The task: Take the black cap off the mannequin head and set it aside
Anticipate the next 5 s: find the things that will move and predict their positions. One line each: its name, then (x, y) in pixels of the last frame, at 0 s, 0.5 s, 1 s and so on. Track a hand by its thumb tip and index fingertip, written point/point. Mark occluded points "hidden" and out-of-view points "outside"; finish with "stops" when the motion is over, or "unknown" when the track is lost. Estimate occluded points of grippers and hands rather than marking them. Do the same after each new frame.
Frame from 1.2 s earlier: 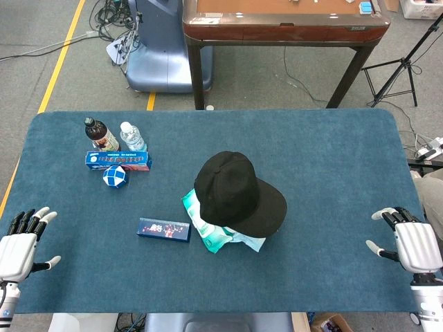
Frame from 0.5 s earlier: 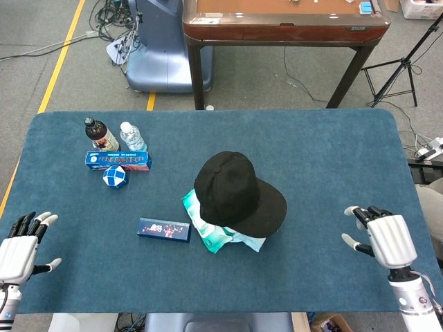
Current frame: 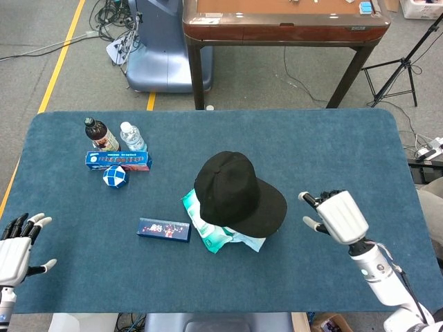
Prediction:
black baseball cap: (237, 196) (237, 196) (236, 195) (234, 194) (233, 194) (232, 194) (232, 193) (231, 192) (232, 186) (234, 177) (239, 164)
right robot hand: (304, 219)/(300, 198) (286, 221)/(277, 199) (276, 223)/(266, 201) (272, 223)/(264, 204) (269, 225)/(261, 207) (265, 224)/(258, 207) (263, 221)/(257, 206) (262, 219)/(259, 208) (263, 215)/(260, 206) (264, 210)/(261, 202) (264, 202)/(262, 192)

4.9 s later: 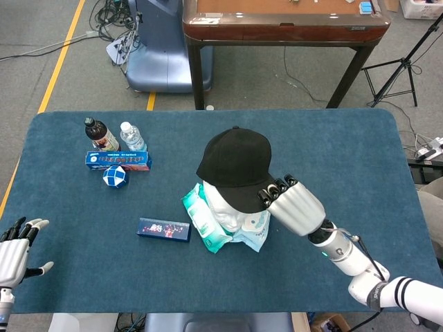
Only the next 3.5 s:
black baseball cap: (237, 168) (248, 148) (305, 141) (326, 159) (326, 176) (321, 193) (316, 198) (316, 198)
right robot hand: (263, 205)/(260, 195) (270, 190)/(267, 180) (316, 180)/(314, 172) (330, 192)/(330, 182) (328, 210)/(327, 193) (316, 234)/(314, 211) (318, 237)/(314, 214) (362, 229)/(364, 205)

